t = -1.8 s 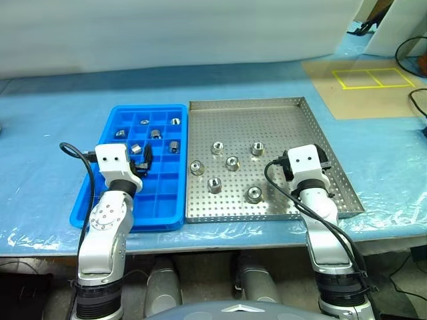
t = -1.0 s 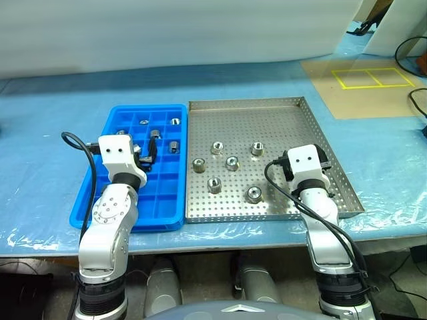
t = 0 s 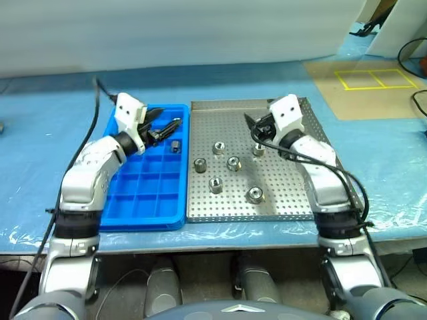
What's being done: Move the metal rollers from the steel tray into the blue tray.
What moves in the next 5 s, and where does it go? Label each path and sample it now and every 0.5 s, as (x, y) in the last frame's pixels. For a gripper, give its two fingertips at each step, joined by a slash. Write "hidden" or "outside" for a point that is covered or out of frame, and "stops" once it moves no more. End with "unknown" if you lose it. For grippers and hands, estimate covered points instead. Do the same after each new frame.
metal roller: (200, 165) (202, 165) (199, 165) (196, 165) (193, 165) (195, 164) (200, 156) (196, 147) (146, 148) (120, 151) (125, 152)
metal roller: (216, 185) (218, 185) (215, 185) (212, 185) (210, 185) (211, 185) (211, 185) (211, 185) (218, 186) (229, 186) (233, 187)
metal roller: (234, 163) (236, 163) (233, 163) (230, 163) (227, 163) (228, 163) (228, 163) (228, 163) (237, 164) (250, 166) (254, 168)
metal roller: (256, 195) (258, 195) (255, 194) (252, 193) (250, 192) (250, 193) (250, 193) (251, 193) (259, 196) (270, 201) (274, 202)
left gripper: (164, 109)/(181, 121) (212, 125)/(216, 147) (209, 147)/(207, 167) (204, 162)/(199, 180) (199, 164)/(196, 180) (201, 162)/(197, 178) (208, 153)/(201, 169) (205, 142)/(198, 158) (153, 138)/(156, 154) (122, 140)/(132, 151) (128, 133)/(140, 143)
right gripper: (244, 113)/(270, 102) (233, 152)/(244, 129) (238, 162)/(253, 144) (237, 173)/(254, 156) (233, 180)/(249, 163) (234, 180)/(250, 164) (232, 175)/(249, 158) (226, 167)/(242, 148) (198, 161)/(205, 136) (182, 166)/(185, 140) (186, 170)/(187, 143)

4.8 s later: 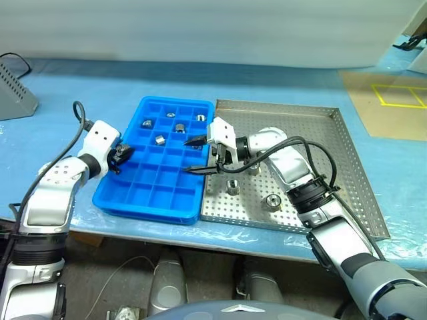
metal roller: (122, 151) (130, 153) (131, 157) (114, 161) hidden (102, 169) (103, 169) hidden hidden (129, 155) (129, 155)
metal roller: (233, 187) (233, 187) (229, 186) (215, 186) (208, 186) (208, 185) (207, 179) (189, 164) (145, 155) (118, 177) (113, 189)
metal roller: (254, 168) (254, 168) (250, 167) (233, 164) (225, 163) (225, 163) (225, 163) (225, 163) hidden (250, 167) (250, 167)
metal roller: (274, 202) (274, 202) (270, 201) (255, 196) (249, 193) (249, 193) (249, 192) (251, 193) (262, 197) (270, 201) (270, 201)
metal roller: hidden hidden hidden (258, 150) (250, 147) (250, 147) (250, 147) (249, 147) hidden hidden hidden
left gripper: (123, 140)/(134, 149) (137, 121)/(150, 136) (157, 116)/(168, 135) (196, 151)/(195, 171) (218, 170)/(212, 190) (220, 181)/(213, 201) (218, 177)/(213, 191) (200, 159)/(196, 174) (151, 147)/(158, 161) (121, 168)/(132, 180) (115, 177)/(127, 191)
right gripper: (182, 170)/(183, 143) (191, 169)/(193, 143) (208, 166)/(212, 142) (238, 165)/(252, 144) (243, 169)/(259, 150) (243, 170)/(259, 151) (240, 171)/(256, 152) (223, 167)/(235, 144) (190, 166)/(195, 141) (178, 173)/(180, 147) (179, 173)/(181, 147)

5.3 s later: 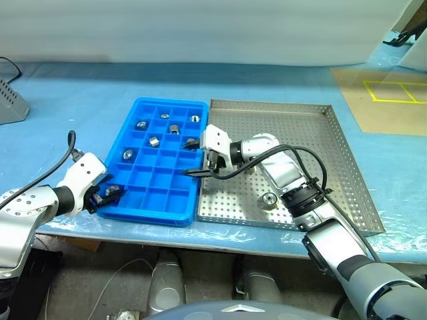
metal roller: (129, 155) (129, 155) hidden (106, 165) (106, 166) (105, 167) (105, 167) (105, 167) (105, 167) (101, 170) (97, 173)
metal roller: (113, 191) (115, 193) hidden hidden (95, 207) (95, 208) (95, 209) (95, 209) (94, 210) (92, 214) (89, 217)
metal roller: (250, 167) (250, 167) (242, 165) (231, 163) (232, 159) (241, 156) (249, 156) (251, 155) (251, 155) hidden hidden
metal roller: (270, 201) (270, 201) (263, 198) (253, 195) (253, 194) (253, 194) (253, 194) (253, 194) (253, 194) (257, 193) (263, 191)
metal roller: hidden hidden (225, 148) (216, 149) hidden hidden hidden hidden (210, 145) (208, 145) (206, 145)
metal roller: hidden hidden (265, 151) (255, 149) (255, 148) (254, 148) (254, 148) (253, 148) (252, 148) (250, 148) (247, 147)
left gripper: (113, 175)/(125, 191) (127, 155)/(142, 174) (188, 141)/(196, 161) (229, 145)/(230, 164) (233, 153)/(234, 172) (236, 154)/(237, 173) (240, 151)/(242, 170) (236, 156)/(239, 176) (244, 170)/(244, 190) (254, 177)/(254, 194) (262, 182)/(264, 197)
right gripper: (181, 173)/(182, 147) (185, 173)/(186, 147) (222, 163)/(231, 141) (244, 163)/(259, 143) (247, 165)/(263, 147) (246, 166)/(261, 148) (245, 168)/(260, 150) (244, 169)/(259, 150) (258, 165)/(275, 147) (264, 168)/(282, 151) (267, 173)/(286, 157)

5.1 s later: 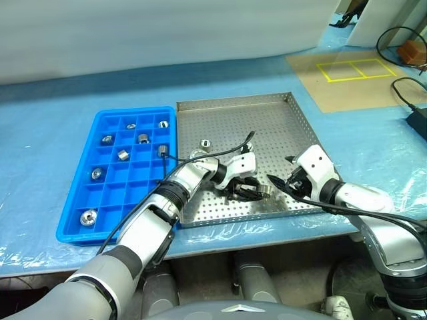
metal roller: (97, 173) (97, 173) (95, 175) hidden hidden (128, 155) (128, 155) hidden hidden hidden hidden
metal roller: (89, 217) (89, 217) (87, 219) hidden (111, 197) hidden hidden hidden (102, 203) stops
metal roller: (264, 191) (266, 187) (246, 157) (190, 147) (149, 159) (145, 170) (140, 174) (136, 177) (132, 180) stops
metal roller: (206, 145) (203, 147) hidden (211, 146) hidden hidden hidden hidden (216, 145) stops
left gripper: (260, 183)/(263, 197) (260, 181)/(264, 191) (241, 154)/(244, 163) (185, 145)/(189, 154) (143, 158)/(149, 165) (138, 169)/(145, 176) (144, 167)/(151, 175) (165, 153)/(172, 164) (185, 138)/(193, 152) (183, 133)/(191, 147) (179, 136)/(187, 150)
right gripper: (266, 175)/(285, 158) (265, 175)/(283, 157) (254, 152)/(272, 133) (221, 157)/(228, 133) (194, 175)/(195, 149) (193, 175)/(193, 150) (197, 172)/(198, 148) (207, 163)/(213, 142) (217, 155)/(227, 136) (210, 152)/(222, 136) (209, 150)/(218, 139)

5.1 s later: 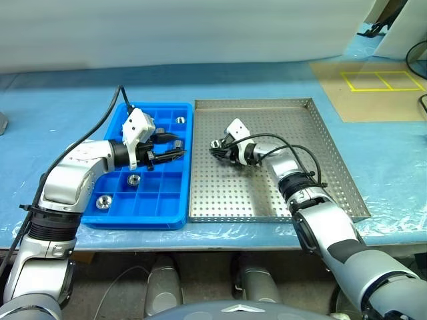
metal roller: hidden hidden hidden hidden hidden (261, 159) (257, 157) (256, 156) (254, 157) (252, 157) (239, 124)
metal roller: (216, 145) (190, 142) (174, 155) (175, 175) (176, 178) (176, 180) stops
metal roller: hidden hidden hidden hidden hidden (264, 151) (259, 150) (258, 150) (256, 150) (255, 151) (239, 117)
left gripper: (179, 137)/(186, 151) (151, 134)/(161, 149) (133, 136)/(144, 151) (132, 141)/(144, 156) (151, 139)/(161, 154) (168, 137)/(176, 152) (174, 137)/(182, 151) (172, 140)/(180, 154) (172, 139)/(181, 154) (173, 139)/(181, 153) (190, 127)/(200, 140)
right gripper: (209, 150)/(218, 140) (184, 148)/(191, 134) (170, 163)/(174, 147) (171, 184)/(174, 168) (214, 167)/(220, 149) (250, 155)/(258, 138) (254, 164)/(263, 149) (251, 161)/(258, 147) (248, 158)/(253, 147) (244, 155)/(249, 148) (233, 116)/(237, 110)

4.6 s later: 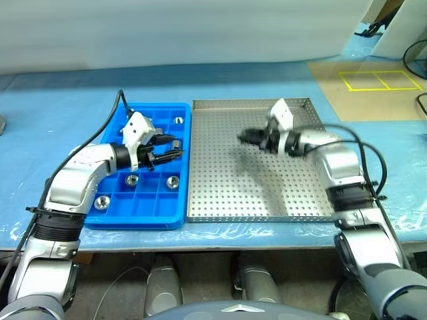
metal roller: (246, 140) (237, 121) (229, 101) (223, 109) (218, 113) (215, 115) (214, 115) (212, 115) (210, 123) (216, 143) (220, 153)
metal roller: (248, 135) (237, 113) (226, 90) (217, 99) (211, 105) (209, 108) (209, 108) (226, 102) (255, 118) (265, 159) (272, 168)
left gripper: (176, 137)/(184, 151) (194, 125)/(204, 137) (211, 112)/(224, 122) (224, 108)/(235, 119) (220, 108)/(233, 116) (219, 109)/(232, 116) (219, 108)/(231, 116) (218, 107)/(230, 114) (221, 114)/(231, 122) (227, 137)/(236, 147) (230, 149)/(237, 161)
right gripper: (238, 137)/(243, 131) (232, 111)/(235, 104) (226, 85)/(228, 77) (215, 90)/(221, 85) (208, 94)/(214, 91) (206, 97)/(212, 95) (206, 98)/(212, 95) (223, 93)/(228, 90) (250, 112)/(255, 107) (258, 155)/(265, 149) (265, 164)/(272, 159)

